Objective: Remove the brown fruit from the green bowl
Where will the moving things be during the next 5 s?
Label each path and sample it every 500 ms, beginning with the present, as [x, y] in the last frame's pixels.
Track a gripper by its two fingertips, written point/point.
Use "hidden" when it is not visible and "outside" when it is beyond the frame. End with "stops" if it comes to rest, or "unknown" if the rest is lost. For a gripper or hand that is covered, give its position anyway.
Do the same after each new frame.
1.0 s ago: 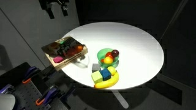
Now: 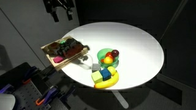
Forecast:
gripper: [71, 21]/[58, 22] [83, 25]/[70, 26] [87, 32]/[75, 30] [86, 33]/[75, 30] [89, 38]/[77, 34] [97, 41]/[86, 37] [106, 45]/[95, 41] [112, 50]/[101, 45] [117, 51]/[105, 46] [119, 53]/[108, 48] [121, 54]/[109, 50]

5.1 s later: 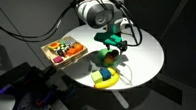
dark brown plum: [115, 53] [115, 53] [114, 52] [109, 49] [99, 49] [92, 50] [92, 52] [92, 55] [92, 56] stops
green bowl: [108, 57] [108, 57] [108, 57] [108, 57] [108, 57] [108, 57] [108, 57] [109, 58] [111, 58] [113, 58] [113, 58]
red apple: [110, 56] [110, 56] [110, 56] [110, 56] [110, 56] [110, 56] [110, 56] [111, 56] [113, 56] stops
round yellow-orange fruit: [108, 61] [108, 61] [108, 61] [108, 61] [108, 61] [108, 61] [108, 61] [109, 60] [112, 61] [114, 62] [114, 62]
small red strawberry: [103, 61] [103, 61] [103, 61] [103, 61] [103, 61] [103, 61] [103, 61] [104, 61] [106, 61] stops
gripper: [121, 54]/[109, 50] [120, 55]/[111, 52] [119, 54]/[111, 51] [113, 50]/[106, 48] [102, 52]/[95, 49] [96, 53]/[89, 50] [95, 54]/[88, 52] [96, 57]/[89, 55] [98, 57]/[88, 54] [98, 52]/[88, 49] [94, 51]/[84, 47]

